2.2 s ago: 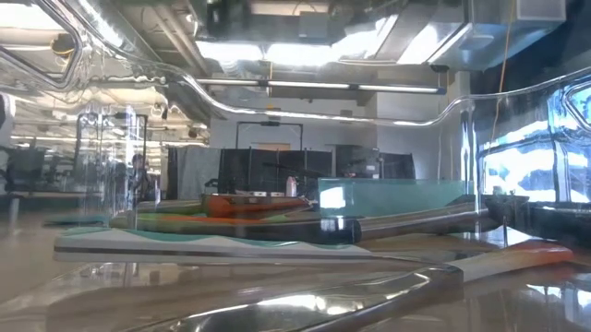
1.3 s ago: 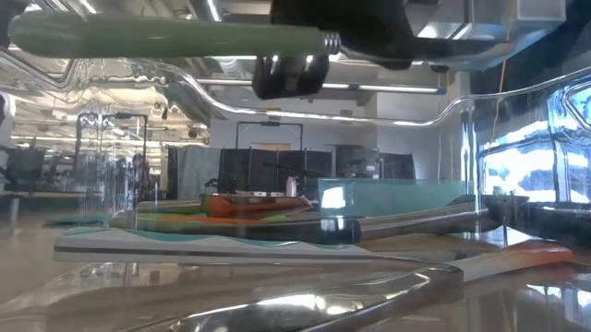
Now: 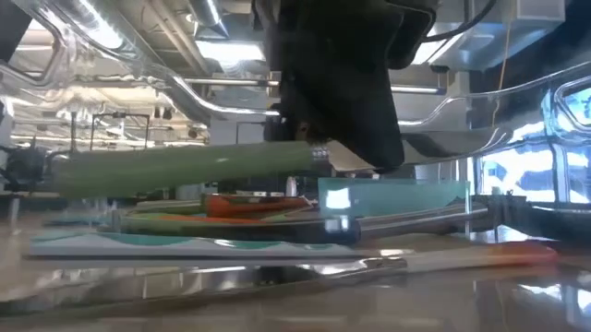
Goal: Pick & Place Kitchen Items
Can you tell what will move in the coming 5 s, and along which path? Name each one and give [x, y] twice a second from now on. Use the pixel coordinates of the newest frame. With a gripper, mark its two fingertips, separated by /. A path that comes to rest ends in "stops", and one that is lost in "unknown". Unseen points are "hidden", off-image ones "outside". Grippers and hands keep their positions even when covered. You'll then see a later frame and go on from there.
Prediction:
green-handled knife: [277, 160] [240, 275] [323, 287] [356, 292] stops
teal and white patterned utensil: [212, 249] [166, 265] [173, 267] stops
robot's left gripper: [385, 172]/[386, 171] [402, 164]/[421, 144] [437, 65]/[481, 10] outside [349, 52]/[366, 39] [334, 71]/[347, 61] [275, 95]/[282, 85] [262, 106]/[267, 96] [282, 91]/[284, 76] [288, 102]/[291, 87] [289, 105]/[292, 90]
robot's right gripper: outside outside outside outside outside outside outside outside/[363, 37] outside/[390, 35] [433, 92]/[424, 119] [433, 168]/[410, 171]

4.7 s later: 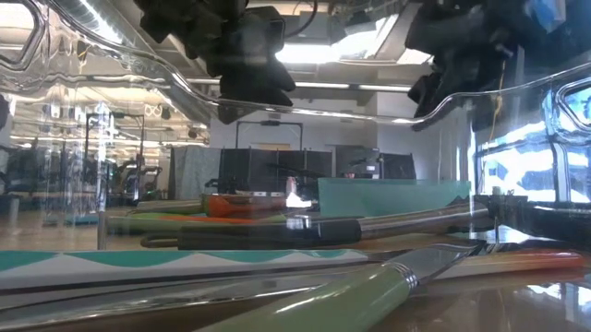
black and steel spatula: [399, 213] [399, 213] [386, 194] [373, 176] [360, 157] [352, 139] [343, 121] [348, 139] [358, 168] [360, 176] hidden
robot's left gripper: [290, 104]/[293, 90] [289, 105]/[292, 91] [290, 106]/[294, 92] [290, 106]/[294, 92] [317, 77]/[323, 65] [296, 33]/[301, 22] [285, 40]/[291, 30] [282, 52]/[287, 43] [276, 68]/[282, 59] stops
robot's right gripper: [426, 118]/[411, 130] [448, 207]/[419, 208] [434, 248]/[406, 241] [420, 243]/[412, 242] [388, 165]/[384, 165] [358, 93]/[356, 97] [343, 108]/[341, 109] [345, 146]/[345, 147] [362, 178]/[362, 179] [369, 187]/[369, 188] [371, 191]/[373, 191]

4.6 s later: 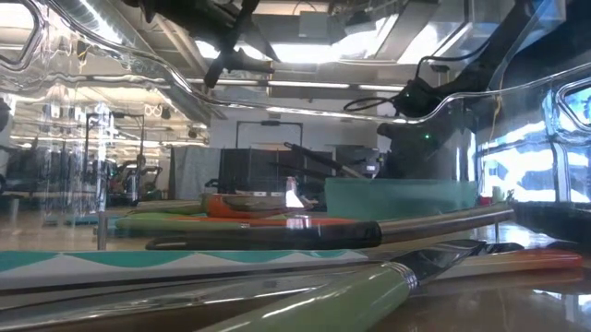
metal scoop: [233, 206] [233, 206] [233, 206] [233, 206] [233, 206] [233, 206] [233, 206] [233, 205] [236, 205] [236, 205] [247, 178]
robot's left gripper: [274, 71]/[280, 62] [275, 71]/[280, 62] [276, 70]/[281, 61] [282, 61]/[286, 51] [285, 53]/[289, 42] [239, 112]/[243, 101] [172, 157]/[170, 153] [163, 201]/[156, 201] [186, 190]/[178, 190] [183, 194]/[174, 193] [178, 218]/[168, 219]
robot's right gripper: [368, 187]/[369, 188] [371, 191]/[374, 191] [368, 172]/[372, 175] [377, 107]/[379, 114] [406, 68]/[402, 85] [438, 73]/[430, 92] [438, 79]/[431, 96] [425, 76]/[421, 93] stops

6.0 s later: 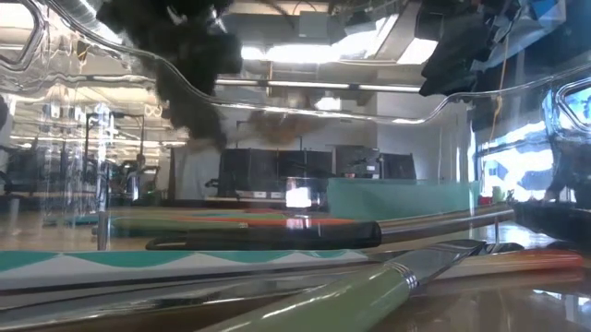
metal scoop: [268, 125] [282, 20] hidden hidden hidden hidden hidden hidden [440, 15] [489, 30] hidden
robot's left gripper: [227, 142]/[228, 138] [282, 27]/[284, 19] outside outside outside outside outside [322, 4]/outside [295, 13]/outside [294, 16]/outside [294, 18]/outside
robot's right gripper: [421, 77]/[419, 94] [374, 19]/[373, 41] outside outside outside outside outside outside [459, 33]/[463, 40] outside outside

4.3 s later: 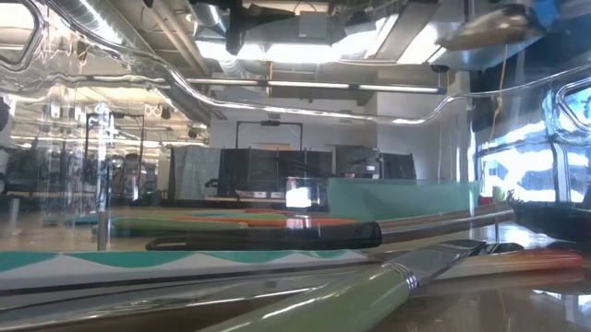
robot's left gripper: [294, 14]/outside [294, 17]/outside [294, 17]/outside [294, 17]/outside [294, 19]/outside [293, 19]/outside [294, 17]/outside [293, 16]/outside [264, 57]/[271, 28] [197, 116]/[211, 97] [179, 146]/[194, 130]
robot's right gripper: [547, 23]/[552, 30] outside outside outside outside outside outside/[532, 10] [511, 25]/[470, 45] [426, 61]/[407, 67] [339, 83]/[336, 104] [284, 103]/[285, 123]

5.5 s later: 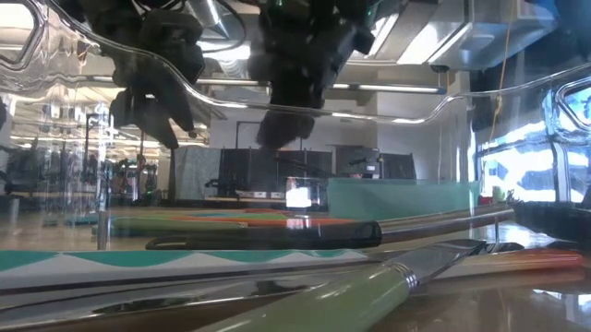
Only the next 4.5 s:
lime green plastic utensil: [217, 218] [217, 218] [217, 218] [217, 218] [217, 218] [217, 218] [217, 218] [217, 218] [212, 215] [208, 210]
robot's left gripper: [177, 147]/[191, 130] [157, 129]/[169, 120] [146, 117]/[159, 95] [145, 110]/[157, 87] [147, 111]/[159, 88] [147, 110]/[159, 88] [147, 111]/[160, 88] [146, 112]/[159, 90] [127, 134]/[141, 114] [122, 163]/[139, 150]
robot's right gripper: [258, 142]/[261, 153] [254, 152]/[257, 160] [240, 155]/[241, 163] [250, 209]/[249, 210] [270, 228]/[266, 228] [271, 230]/[269, 230] [274, 238]/[270, 237] [275, 242]/[272, 242] [276, 244]/[274, 243] [273, 247]/[272, 244]

